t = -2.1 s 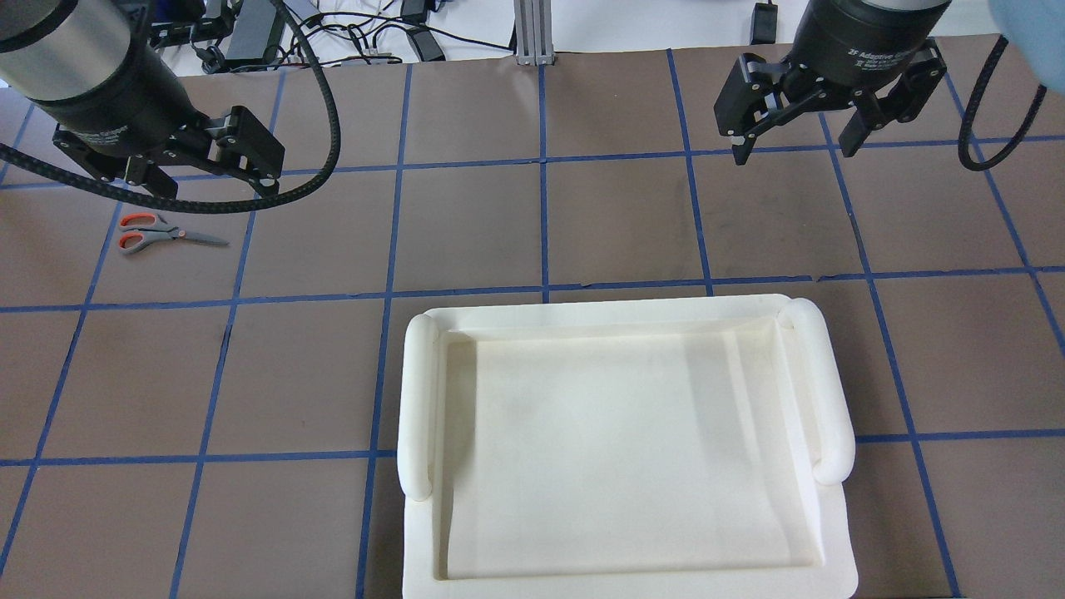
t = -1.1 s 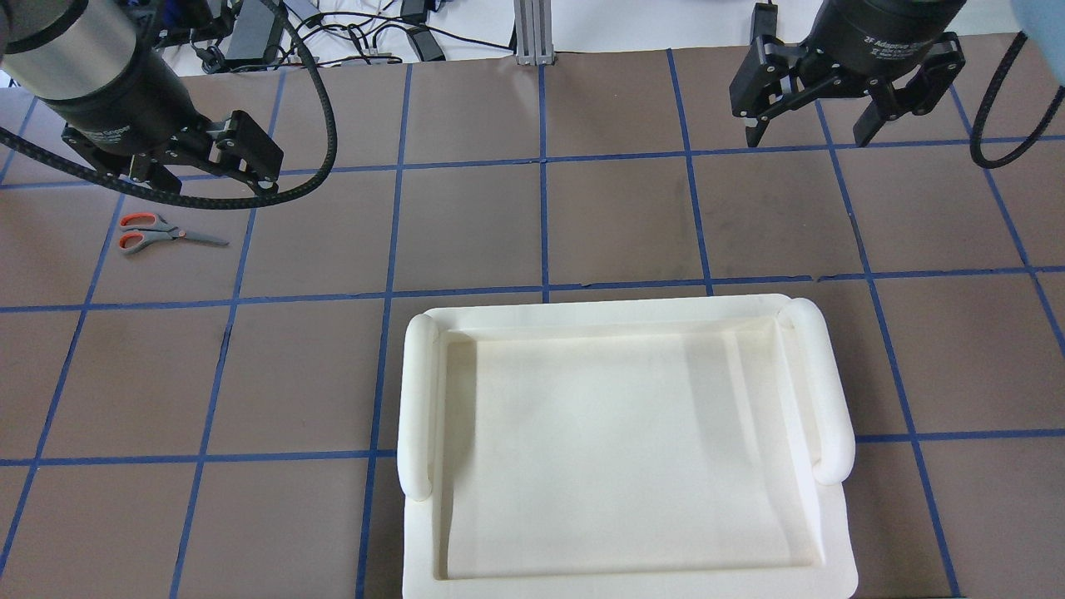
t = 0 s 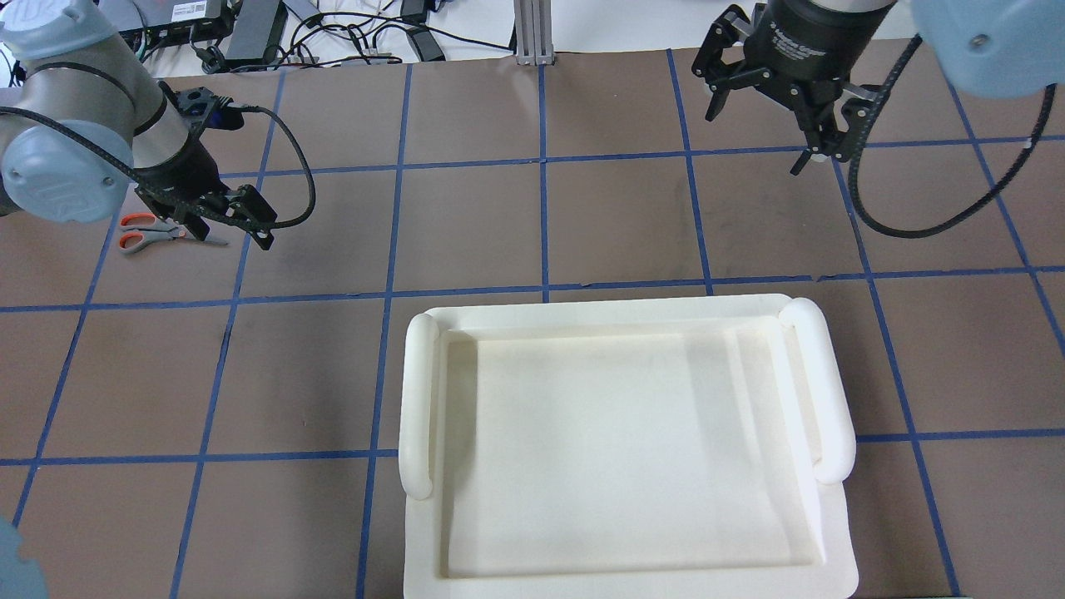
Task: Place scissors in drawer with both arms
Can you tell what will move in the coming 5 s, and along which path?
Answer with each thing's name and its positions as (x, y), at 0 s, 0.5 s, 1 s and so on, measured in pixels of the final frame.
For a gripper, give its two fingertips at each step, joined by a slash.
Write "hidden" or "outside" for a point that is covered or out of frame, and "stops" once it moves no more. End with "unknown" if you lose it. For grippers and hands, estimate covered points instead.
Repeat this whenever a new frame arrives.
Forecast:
robot's left gripper: (207, 239)/(261, 252) (184, 237)/(219, 269) (154, 232)/(166, 276) (160, 211)/(159, 259) (172, 201)/(157, 248) (185, 213)/(167, 257) (186, 215)/(167, 259) (186, 220)/(170, 259) (184, 225)/(172, 254) stops
robot's right gripper: (687, 117)/(758, 169) (634, 138)/(690, 195) (599, 171)/(641, 227) (580, 194)/(613, 250) (575, 214)/(602, 268) (570, 229)/(594, 281) (568, 242)/(591, 291) (571, 254)/(595, 301) (573, 260)/(596, 306) (573, 264)/(594, 310) (573, 270)/(593, 316)

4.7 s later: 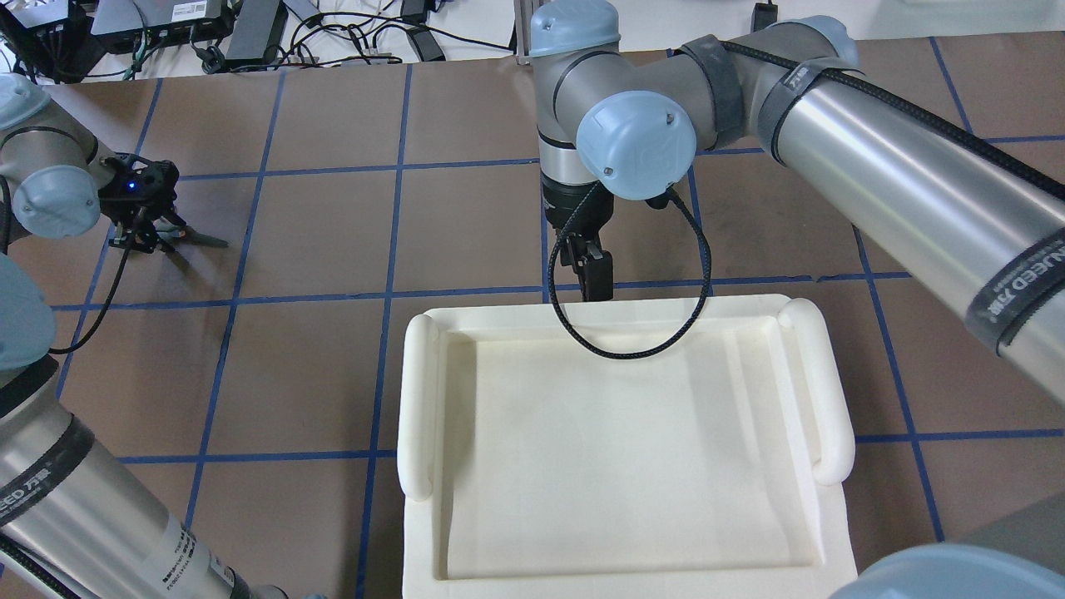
orange-handled scissors: (161, 235) (161, 235) (161, 235) (161, 235) (161, 236) (160, 237) (154, 232) (135, 216) (119, 201) (141, 196) (199, 205)
robot's left gripper: (181, 225)/(171, 250) (180, 225)/(171, 250) (179, 227)/(169, 252) (178, 228)/(168, 252) (177, 231)/(170, 249) (175, 232)/(170, 246) (168, 223)/(163, 238) (147, 204)/(141, 220) (136, 186)/(130, 204) (176, 181)/(173, 202) (227, 199)/(224, 220)
robot's right gripper: (572, 266)/(593, 312) (574, 273)/(594, 318) (576, 284)/(596, 328) (577, 289)/(597, 333) (578, 288)/(598, 332) (579, 292)/(598, 335) (576, 290)/(595, 334) (570, 275)/(591, 319) (570, 263)/(593, 308) (570, 254)/(592, 299) (571, 244)/(595, 288)

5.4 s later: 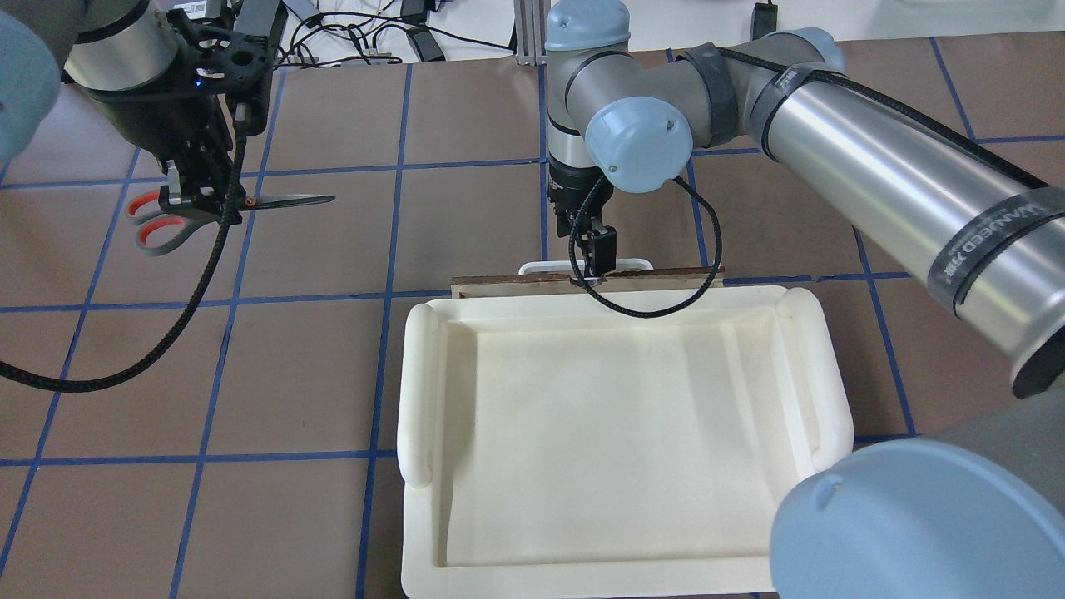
orange-handled scissors: (213, 211) (216, 199) (230, 183) (231, 183) (231, 184) (234, 185) (241, 187) (248, 188) (254, 190) (258, 192) (262, 196)
wooden drawer with white handle: (592, 381) (593, 372) (596, 361) (596, 356) (595, 348) (594, 341) (595, 335) (596, 329) stops
robot's left gripper: (237, 200)/(235, 222) (240, 176)/(240, 199) (258, 167)/(259, 190) (256, 166)/(257, 189) (257, 168)/(258, 191) (258, 170)/(259, 192) (262, 171)/(263, 193) (272, 173)/(275, 194) (277, 173)/(280, 194) (282, 176)/(284, 197) (285, 181)/(286, 203)
robot's right gripper: (569, 238)/(593, 281) (568, 227)/(594, 269) (571, 216)/(598, 259) (569, 209)/(597, 252) (567, 204)/(596, 245) (564, 194)/(593, 236) (568, 189)/(599, 230) (569, 184)/(600, 224) (568, 182)/(600, 223) (571, 177)/(604, 217) (574, 149)/(613, 192)

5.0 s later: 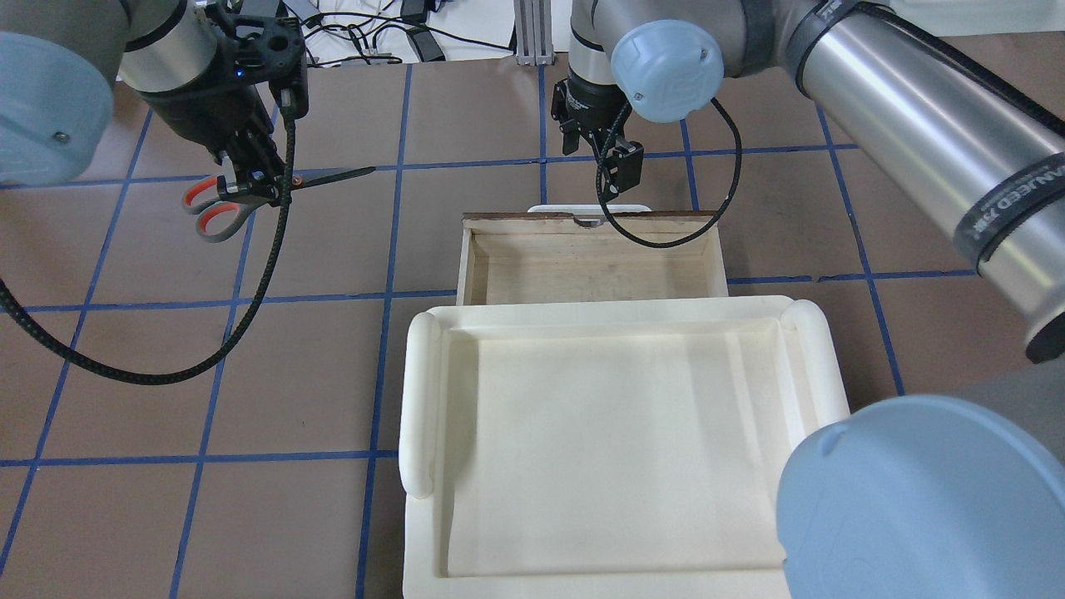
orange-handled scissors: (261, 196) (288, 197) (347, 201) (415, 218) (482, 236) (548, 253) (557, 266) (567, 279) (573, 289) stops
robot's left gripper: (285, 181)/(286, 202) (309, 180)/(310, 202) (400, 188)/(400, 210) (486, 195)/(486, 217) (535, 217)/(537, 237) (564, 246)/(566, 266) (571, 263)/(572, 282) (578, 273)/(579, 292) (586, 278)/(588, 301) (588, 263)/(593, 322) (582, 248)/(589, 310)
robot's right gripper: (574, 152)/(612, 194) (621, 104)/(690, 131) (702, 86)/(786, 84) (723, 99)/(808, 87) (726, 115)/(813, 103) stops

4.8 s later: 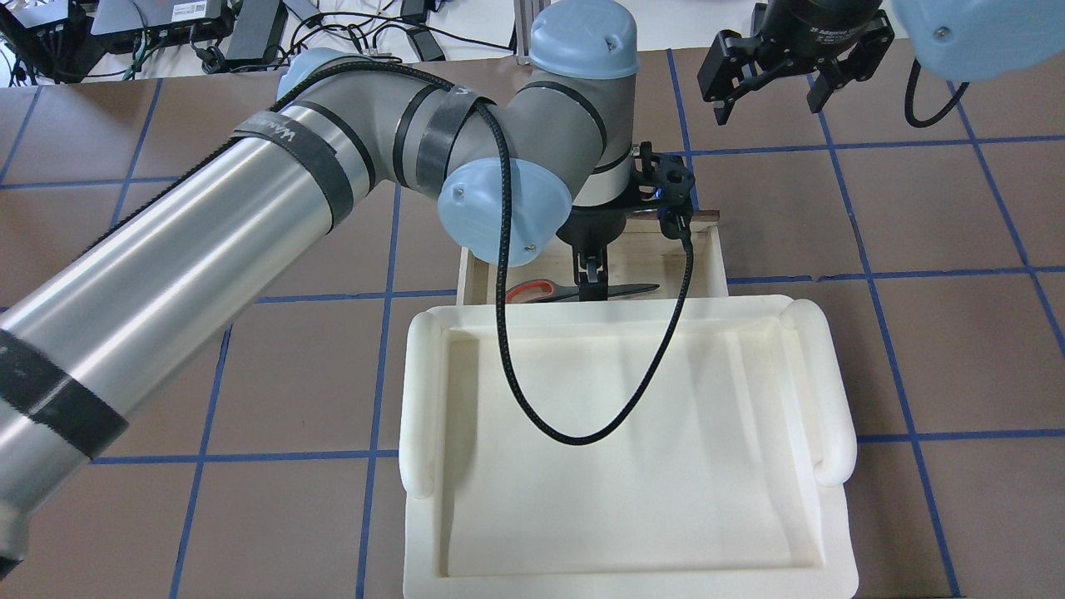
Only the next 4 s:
robot's left gripper: (587, 256)/(592, 317) (553, 213)/(573, 274) (443, 148)/(479, 208) (320, 137)/(388, 179) (275, 145)/(365, 153) (243, 135)/(335, 132) (251, 140)/(342, 133) (253, 148)/(344, 140) (253, 149)/(345, 142)

